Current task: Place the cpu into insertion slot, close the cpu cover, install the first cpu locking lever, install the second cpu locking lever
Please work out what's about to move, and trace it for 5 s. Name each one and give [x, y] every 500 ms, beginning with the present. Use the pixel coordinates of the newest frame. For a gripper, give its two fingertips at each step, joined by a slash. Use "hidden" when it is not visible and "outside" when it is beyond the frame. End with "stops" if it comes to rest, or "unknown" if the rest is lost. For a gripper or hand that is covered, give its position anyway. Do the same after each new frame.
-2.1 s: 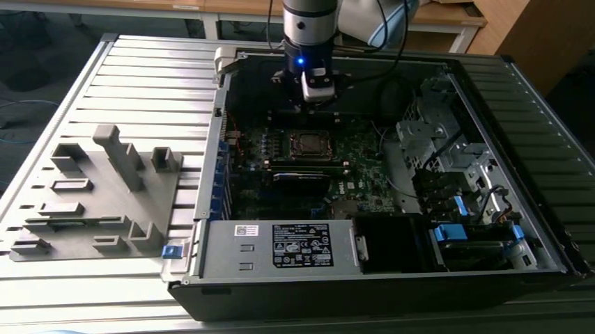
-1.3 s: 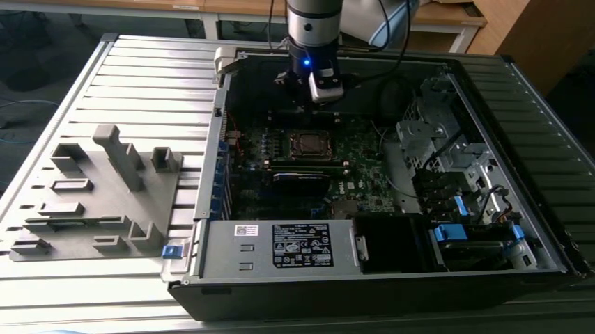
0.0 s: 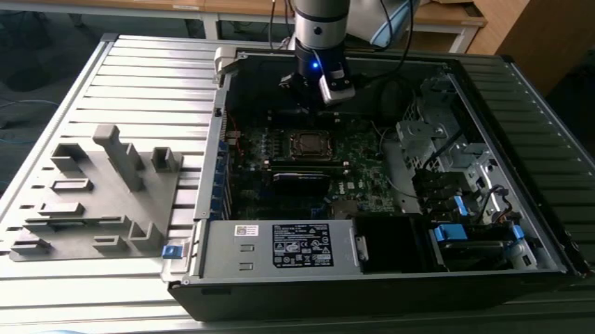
gripper: [315, 119]/[314, 119] [315, 119]/[314, 119] [315, 120]/[314, 120] [315, 124]/[315, 124] [316, 127]/[315, 127] stops

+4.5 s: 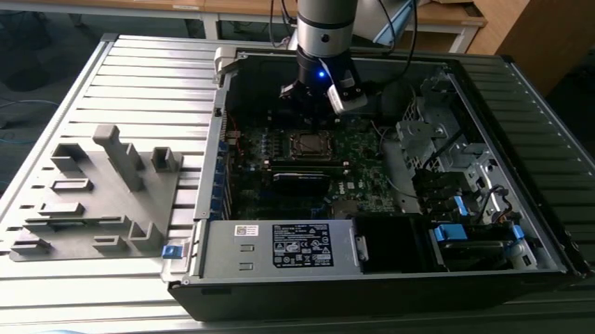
gripper: [317, 129]/[317, 129] [317, 129]/[317, 129] [317, 129]/[317, 129] [317, 127]/[317, 127] [317, 127]/[317, 127] [317, 128]/[317, 128] [318, 131]/[317, 131] [318, 135]/[318, 135] [319, 139]/[318, 139] [318, 141]/[318, 141] [315, 143]/[315, 143]

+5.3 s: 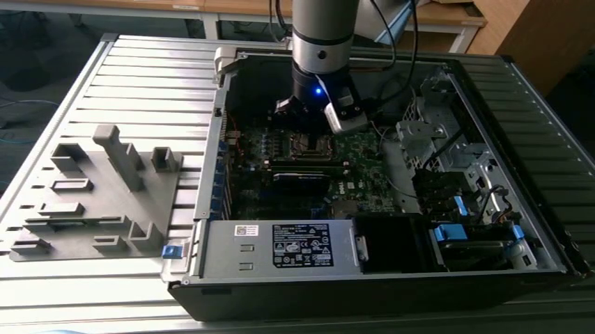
gripper: [315, 143]/[314, 143] [313, 143]/[313, 143] [310, 144]/[309, 144] [309, 146]/[309, 146] [308, 147]/[307, 147] [308, 147]/[307, 147] [307, 147]/[307, 147] [306, 149]/[305, 149] [304, 150]/[303, 150] stops

